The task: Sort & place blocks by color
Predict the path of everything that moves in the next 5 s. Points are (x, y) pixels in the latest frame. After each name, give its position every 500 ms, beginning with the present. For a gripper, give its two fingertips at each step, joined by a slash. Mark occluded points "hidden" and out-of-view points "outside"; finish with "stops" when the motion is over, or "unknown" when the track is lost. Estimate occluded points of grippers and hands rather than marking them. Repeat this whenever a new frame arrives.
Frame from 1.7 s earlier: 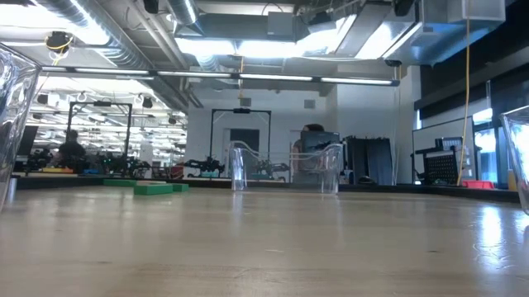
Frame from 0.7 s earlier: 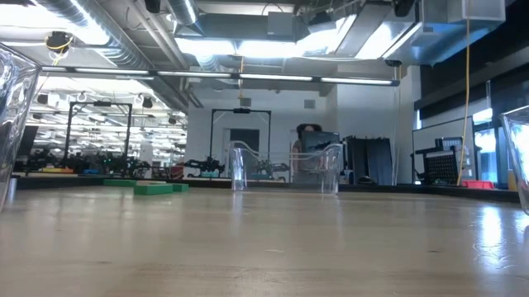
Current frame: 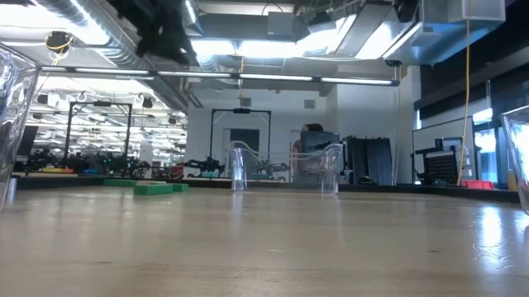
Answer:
pink block: (151, 185) (151, 185) (151, 185) (151, 185) (151, 185) (160, 185) (177, 187) (181, 187) (182, 187) (195, 188) (210, 192)
robot's left gripper: (189, 65)/(196, 57) (158, 150)/(157, 150) (167, 161)/(167, 162) (163, 157)/(163, 157) (154, 174)/(154, 174) (157, 183)/(157, 183) (180, 182)/(180, 182) (197, 180)/(197, 180) (203, 159)/(203, 159) (193, 184)/(193, 184) (205, 193)/(205, 193)
robot's right gripper: outside outside outside/(358, 3) outside/(358, 3) outside/(358, 7) stops

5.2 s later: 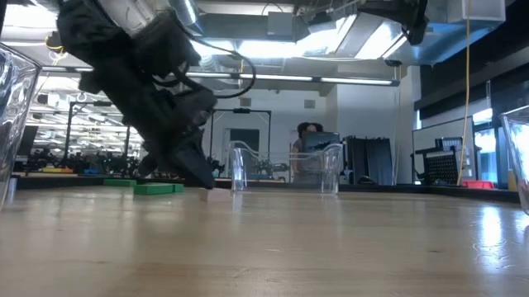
pink block: (215, 195) (193, 195) (188, 195) (188, 195) (188, 195) (188, 195) (188, 195) (208, 140) (232, 72) (241, 29) (231, 22)
robot's left gripper: (201, 197)/(201, 197) (212, 144)/(212, 143) (215, 139)/(226, 121) (180, 124)/(200, 113) (180, 162)/(204, 160) (178, 184)/(210, 182) (179, 195)/(208, 194) (182, 190)/(194, 190) (219, 83)/(226, 77) (247, 31)/(251, 18) (231, 27)/(233, 13)
robot's right gripper: outside/(358, 10) outside/(358, 10) outside/(359, 18) outside/(363, 14) outside/(366, 23) outside/(365, 24) outside/(366, 26) outside/(366, 25) outside/(362, 27) outside/(363, 30) outside/(361, 38)

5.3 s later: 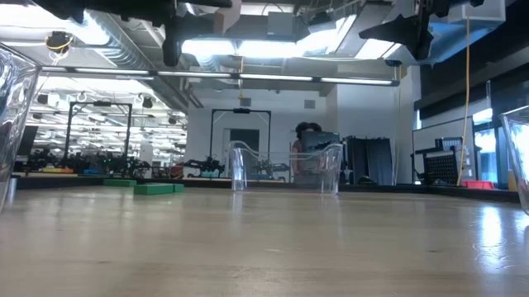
pink block: (227, 13) (239, 14) (258, 12) (290, 6) hidden hidden hidden (380, 7) (380, 6) hidden hidden
robot's left gripper: (230, 23)/(232, 7) (235, 24)/(236, 8) (284, 19)/(286, 3) outside outside outside (308, 10)/outside outside outside outside outside
robot's right gripper: outside/(360, 36) outside/(355, 31) outside/(323, 9) outside/(321, 8) outside outside outside outside/(381, 1) outside outside outside

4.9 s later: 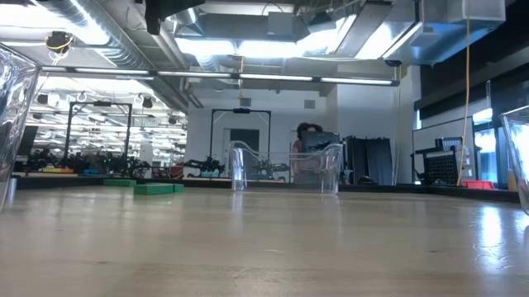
robot's left gripper: outside outside (205, 0)/outside (205, 0)/outside (205, 0)/outside (205, 0)/outside (204, 8)/outside (202, 20)/(204, 3) (202, 22)/(205, 4) (199, 76)/(209, 64) (153, 165)/(176, 162)
robot's right gripper: outside outside outside outside outside/(469, 26) (368, 36)/(369, 69) outside/(344, 3) outside/(344, 4) outside/(343, 9) outside/(344, 18) outside/(344, 26)

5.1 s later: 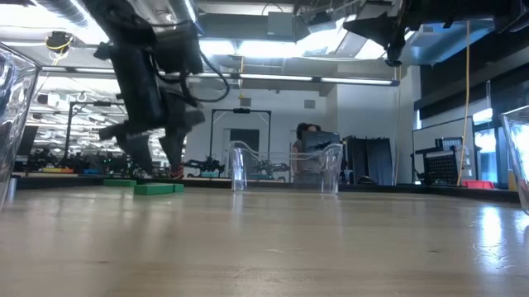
green block: (153, 189) (170, 151) (187, 113) (222, 54) (256, 3) (269, 9) (270, 3) (270, 0) (267, 25) (260, 88) (259, 140)
robot's left gripper: (154, 173)/(178, 171) (142, 196)/(161, 197) (181, 133)/(187, 130) (244, 12)/(246, 2) outside (276, 7)/outside outside outside (276, 5)/outside (255, 65)/(258, 60) (260, 148)/(265, 146)
robot's right gripper: outside/(344, 26) outside/(344, 27) outside/(344, 27) outside/(343, 24) outside/(326, 23) outside/(290, 10) outside/(282, 12) outside/(281, 9) outside/(282, 8) outside/(313, 13) outside/(315, 14)

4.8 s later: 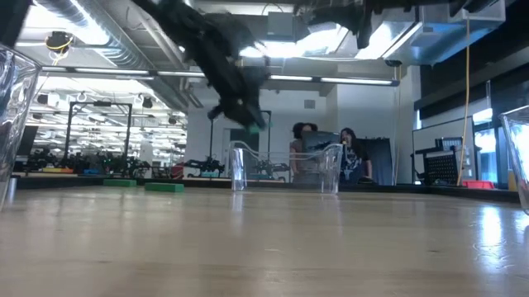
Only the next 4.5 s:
green block: (256, 125) (262, 163) (265, 185) stops
green block: (164, 187) (164, 187) (164, 187) (164, 187) (164, 187) (164, 187) (164, 187) (164, 187) (164, 187) (166, 170)
robot's left gripper: (258, 129)/(263, 126) (261, 163)/(267, 162) (255, 155)/(270, 150) (262, 56)/(273, 42) (221, 0)/outside (213, 16)/outside (177, 127)/(165, 126) (170, 180)/(154, 181) (171, 188)/(158, 190) (168, 173)/(166, 173)

